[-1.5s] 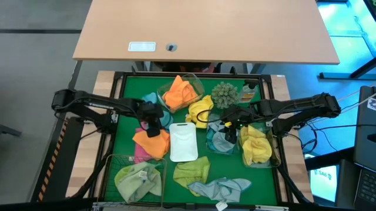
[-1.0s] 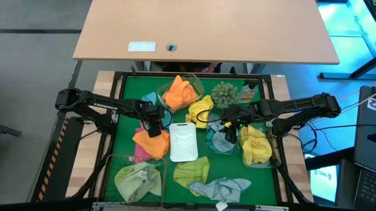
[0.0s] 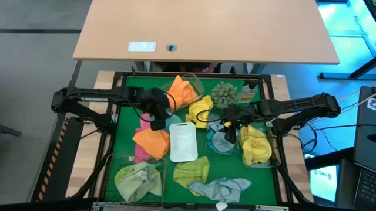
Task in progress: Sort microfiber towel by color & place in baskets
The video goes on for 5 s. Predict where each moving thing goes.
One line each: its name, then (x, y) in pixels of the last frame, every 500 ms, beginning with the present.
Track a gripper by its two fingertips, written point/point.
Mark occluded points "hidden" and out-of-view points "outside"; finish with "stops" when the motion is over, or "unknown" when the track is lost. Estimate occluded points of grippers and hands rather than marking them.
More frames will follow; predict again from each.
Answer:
teal blue towel: (164, 111) (173, 114) (183, 116) (185, 118) (187, 118) (202, 116) (214, 118) (221, 123) (226, 128) (226, 133) (224, 137)
robot's left gripper: (169, 117)/(169, 117) (180, 107)/(180, 107) (186, 103)/(186, 103) (186, 105)/(186, 105) (186, 103)/(186, 104) (185, 98)/(186, 102) stops
robot's right gripper: (219, 131)/(220, 124) (206, 118)/(208, 111) (193, 110)/(195, 102) (185, 111)/(186, 103) (186, 107)/(186, 106) (201, 105)/(201, 104) (227, 105)/(227, 105) (235, 113)/(235, 113) (221, 122)/(221, 122) (213, 131)/(213, 131) (213, 133)/(213, 133)

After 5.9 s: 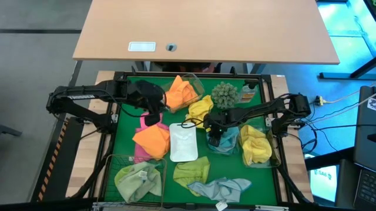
orange towel: (153, 141) (153, 141) (153, 141) (153, 141) (153, 141) (153, 141) (153, 141) (159, 132) (167, 114) (172, 83) (176, 74)
robot's left gripper: (167, 107)/(167, 111) (160, 119)/(161, 125) (162, 131)/(162, 136) (165, 136)/(164, 141) (165, 138)/(164, 144) (164, 141)/(164, 143) (159, 141)/(159, 141) (164, 125)/(164, 125) (167, 90)/(167, 90) (167, 52)/(167, 52) (172, 37)/(172, 37)
robot's right gripper: (210, 137)/(211, 133) (211, 144)/(212, 138) (211, 138)/(212, 132) (213, 135)/(214, 129) (216, 130)/(216, 124) stops

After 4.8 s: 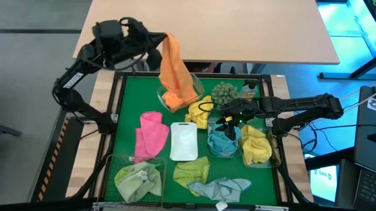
orange towel: (175, 70) (177, 79) (180, 88) (181, 93) stops
robot's left gripper: (166, 35)/(166, 35) (182, 50)/(182, 50) (188, 70)/(188, 70) (185, 86)/(185, 86) (186, 95)/(186, 95) (187, 96)/(187, 96) (186, 96)/(186, 97) (183, 89)/(183, 90) (182, 91)/(182, 93) (182, 87)/(183, 91) (182, 86)/(183, 91)

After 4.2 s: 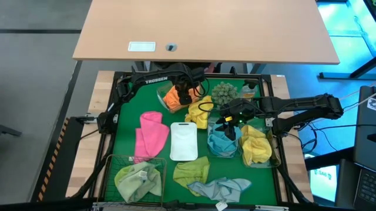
grey-blue towel with tag: (221, 189) (221, 189) (221, 189) (221, 189) (221, 189) (221, 189) (219, 190) (218, 190) (217, 186) (225, 172) (235, 149)
robot's left gripper: (182, 90)/(183, 94) (181, 84)/(182, 89) (182, 90)/(183, 96) (175, 121)/(175, 127) (178, 134)/(177, 140) (176, 139)/(176, 145) stops
robot's right gripper: (216, 130)/(216, 124) (216, 130)/(216, 124) (219, 143)/(218, 137) (229, 172)/(227, 165) (233, 190)/(232, 182) (230, 188)/(229, 181) (229, 187)/(228, 180) (230, 188)/(230, 187) (229, 186)/(229, 185) (234, 167)/(233, 166) (248, 145)/(248, 144)

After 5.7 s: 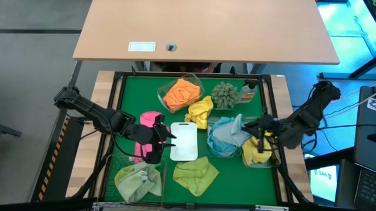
grey-blue towel with tag: (232, 132) (228, 133) (225, 133) (224, 135) stops
robot's left gripper: (176, 139)/(176, 145) (176, 139)/(176, 145) (176, 139)/(176, 145) (176, 139)/(176, 145) (176, 139)/(176, 145) (176, 139)/(176, 145) (169, 136)/(169, 142) (156, 125)/(158, 130) (148, 123)/(151, 127) (149, 125)/(151, 129) (150, 126)/(151, 129)
robot's right gripper: (241, 128)/(241, 127) (225, 130)/(225, 129) (220, 136)/(220, 135) (219, 138)/(219, 137) (219, 142)/(221, 137) (220, 146)/(222, 138) (220, 144)/(222, 135) (216, 144)/(217, 135) stops

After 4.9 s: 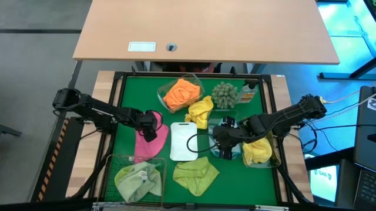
pink towel: (150, 137) (153, 136) (159, 132) (171, 125) (180, 126) (184, 133) (186, 139) (185, 141) stops
robot's left gripper: (149, 126)/(151, 129) (154, 127)/(154, 127) (163, 124)/(163, 124) (172, 121)/(172, 121) (182, 116)/(182, 116) (181, 126)/(181, 127) (184, 140)/(184, 140) (184, 141)/(184, 142) (183, 142)/(184, 144) (182, 142)/(184, 146) (183, 133)/(184, 137)
robot's right gripper: (215, 144)/(217, 135) (215, 144)/(217, 135) (215, 144)/(217, 135) (215, 144)/(217, 135) (215, 144)/(217, 135) (215, 145)/(216, 135) (215, 145)/(216, 135) (215, 145)/(216, 135) (214, 145)/(216, 135) (214, 145)/(215, 136) (208, 142)/(210, 132)

